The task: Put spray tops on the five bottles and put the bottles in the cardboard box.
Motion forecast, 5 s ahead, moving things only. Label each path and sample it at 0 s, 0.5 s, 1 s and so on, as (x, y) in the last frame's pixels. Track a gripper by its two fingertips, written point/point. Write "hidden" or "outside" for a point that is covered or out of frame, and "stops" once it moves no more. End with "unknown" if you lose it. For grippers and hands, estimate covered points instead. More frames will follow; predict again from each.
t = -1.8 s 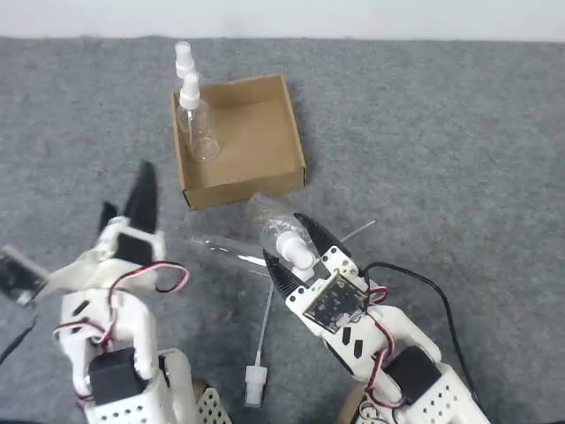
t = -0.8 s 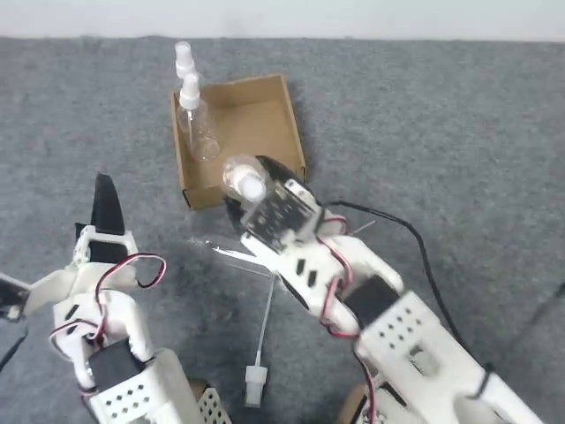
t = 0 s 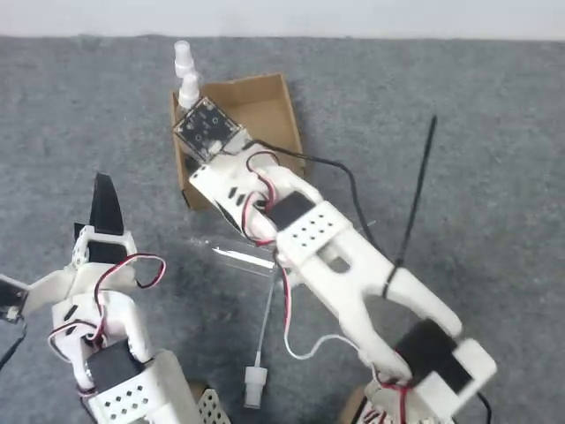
right gripper: (193, 173)/(222, 147) (192, 175)/(221, 151) (192, 177)/(221, 153) (192, 178)/(222, 155) (192, 178)/(222, 155) (192, 178)/(222, 155) (193, 179)/(223, 155) (194, 181)/(229, 153) (195, 184)/(234, 152) (198, 191)/(239, 156) (208, 197)/(249, 162)

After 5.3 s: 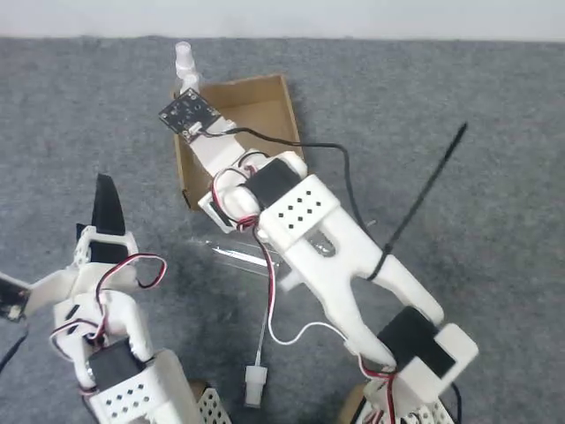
clear bottle without top: (288, 225) hidden hidden hidden hidden hidden hidden (295, 215) (296, 212) (299, 208) (302, 205)
right gripper: (215, 201)/(255, 166) (233, 215)/(273, 179) (247, 221)/(286, 186) (260, 227)/(298, 192) (266, 231)/(302, 197) (272, 235)/(300, 206) (275, 233)/(295, 208) (281, 226)/(301, 202) (284, 221)/(306, 198) (286, 217)/(309, 194) (287, 212)/(313, 191)

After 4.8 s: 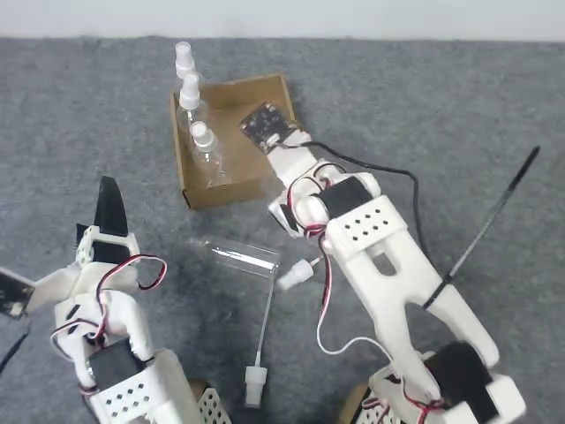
clear bottle without top: (300, 205) (306, 204) (313, 203) (350, 193) (397, 209) (392, 246) (388, 254) stops
right gripper: (287, 215)/(311, 192) (288, 205)/(318, 190) (289, 196)/(326, 189) (338, 170)/(373, 185) (392, 189)/(417, 213) (385, 224)/(411, 245) (379, 234)/(414, 250) (380, 242)/(420, 243) (383, 250)/(421, 234) (392, 259)/(414, 226) (399, 266)/(402, 224)

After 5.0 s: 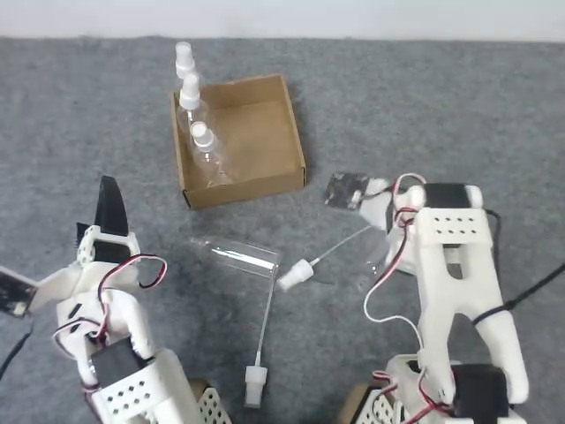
right gripper: (399, 266)/(402, 224) (394, 271)/(391, 230) (390, 271)/(390, 232) (387, 270)/(392, 234) (383, 267)/(397, 236) (378, 265)/(396, 240) (369, 271)/(382, 244) (371, 273)/(377, 244) (373, 273)/(381, 245) (375, 274)/(385, 246) (376, 269)/(390, 244)

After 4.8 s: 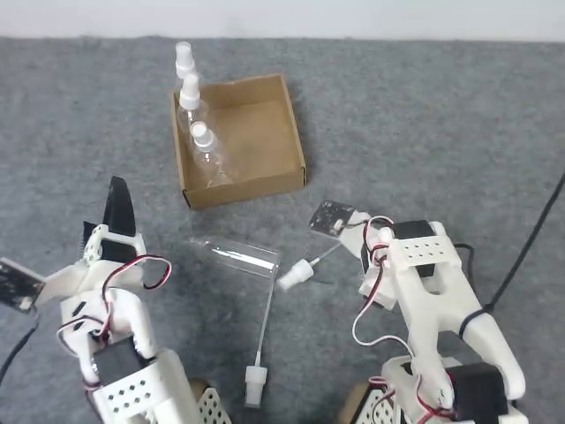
clear bottle without top: hidden hidden hidden hidden hidden (388, 243) (398, 241) stops
left gripper: (85, 222)/(117, 176) (85, 222)/(117, 176) (85, 222)/(117, 176) (85, 222)/(117, 176) (85, 222)/(117, 176) (85, 221)/(119, 177) (129, 233)/(173, 198) (175, 237)/(224, 214) (200, 248)/(246, 236) (218, 262)/(258, 258) (227, 275)/(262, 273)
right gripper: (376, 274)/(388, 246) (376, 261)/(394, 239) (375, 248)/(401, 232) (372, 238)/(403, 225) (364, 233)/(397, 219) (357, 233)/(393, 218) (369, 224)/(406, 213) stops

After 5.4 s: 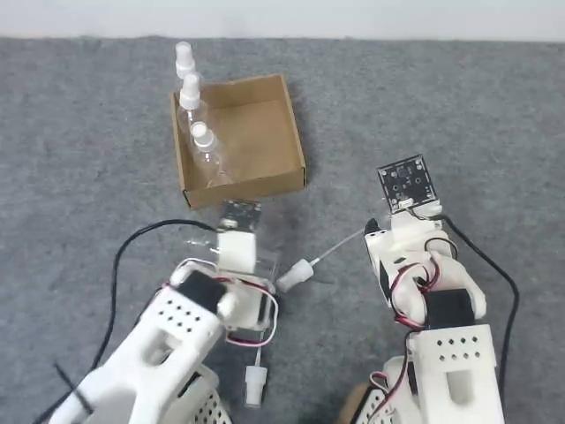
white spray top with tube: (260, 348) (256, 346) (250, 344) (225, 333) (181, 300) (127, 310) (73, 320) (69, 332) (79, 345) (88, 357) (88, 357)
left gripper: (235, 284)/(265, 284) (251, 293)/(267, 295) (257, 289)/(263, 291) (216, 276)/(222, 276) (152, 257)/(158, 254) (85, 286)/(88, 282) (18, 315)/(18, 310) (10, 314)/(17, 314) (17, 306)/(33, 312) (25, 298)/(49, 310) (22, 304)/(49, 312)

